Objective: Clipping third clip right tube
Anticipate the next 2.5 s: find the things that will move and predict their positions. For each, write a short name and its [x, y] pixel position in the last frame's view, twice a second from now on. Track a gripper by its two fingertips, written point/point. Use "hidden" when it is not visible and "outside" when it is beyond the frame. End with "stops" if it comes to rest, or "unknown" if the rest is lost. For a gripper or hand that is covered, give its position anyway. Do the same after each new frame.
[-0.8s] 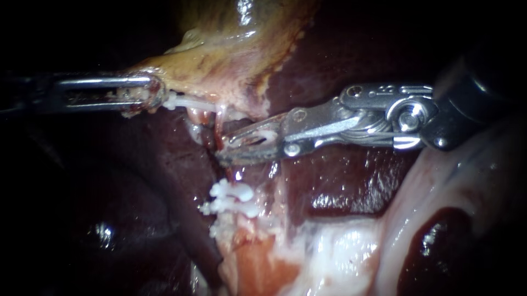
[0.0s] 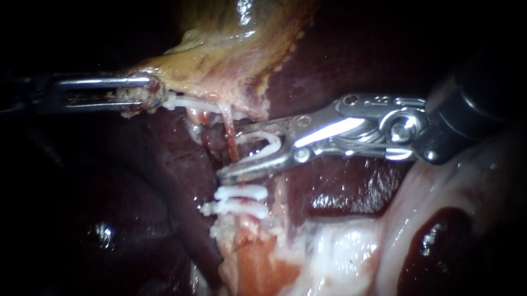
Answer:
white surgical clip: [250, 152] [231, 152] [214, 151] [209, 145] [209, 136] [209, 127]
white surgical clip: [241, 192] [239, 192] [236, 191] [236, 187] [239, 183] [242, 180]
white surgical clip: [236, 207] [235, 207] [234, 206] [236, 202] [238, 199] [240, 197]
right gripper: [224, 139]/[218, 177] [205, 135]/[197, 177] [187, 131]/[178, 176] [176, 129]/[174, 168] [175, 127]/[174, 155] [175, 124]/[174, 142]

